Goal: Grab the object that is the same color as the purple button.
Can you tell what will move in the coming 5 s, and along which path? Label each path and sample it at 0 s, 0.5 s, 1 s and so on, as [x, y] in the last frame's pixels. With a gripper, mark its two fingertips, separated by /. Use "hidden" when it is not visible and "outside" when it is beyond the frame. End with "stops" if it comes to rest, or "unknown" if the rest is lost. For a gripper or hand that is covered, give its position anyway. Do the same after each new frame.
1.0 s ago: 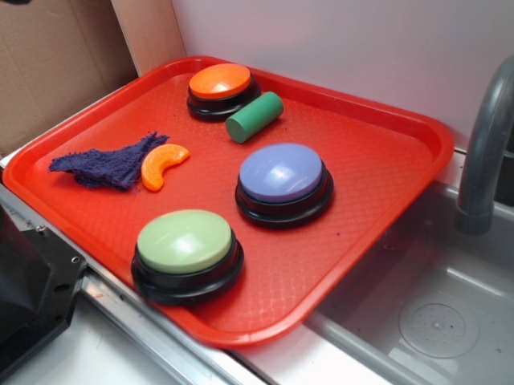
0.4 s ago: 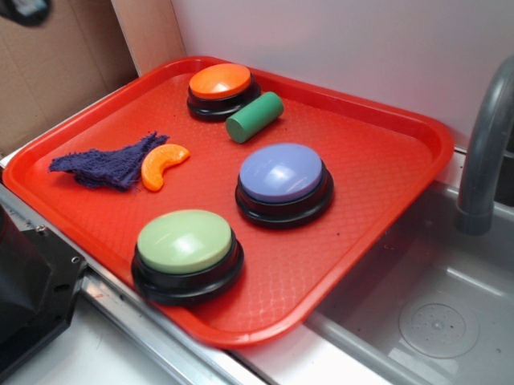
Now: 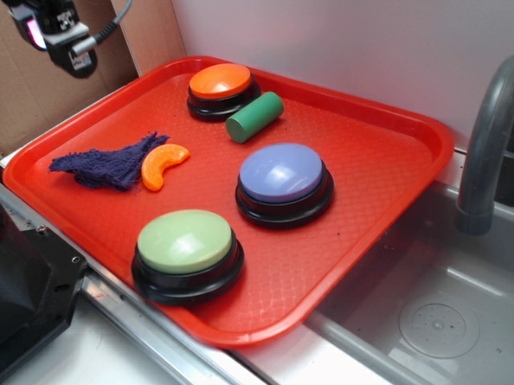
dark purple cloth: [109, 164] [109, 164] [109, 164] [111, 164] [121, 160] [128, 149] [128, 150] [128, 150] [127, 149] [124, 148] [119, 146]
orange toy fruit slice: [161, 164] [161, 164] [161, 164] [162, 164] [169, 164] [176, 162] stops
robot's right gripper: [55, 53]/[84, 74] [79, 118]/[94, 148] [82, 117]/[96, 148] [84, 155]/[89, 188] [105, 158]/[110, 189] [98, 150]/[104, 166] [61, 133]/[67, 141] [97, 129]/[101, 150] [134, 144]/[135, 176] [135, 150]/[137, 170] [125, 154]/[129, 169]

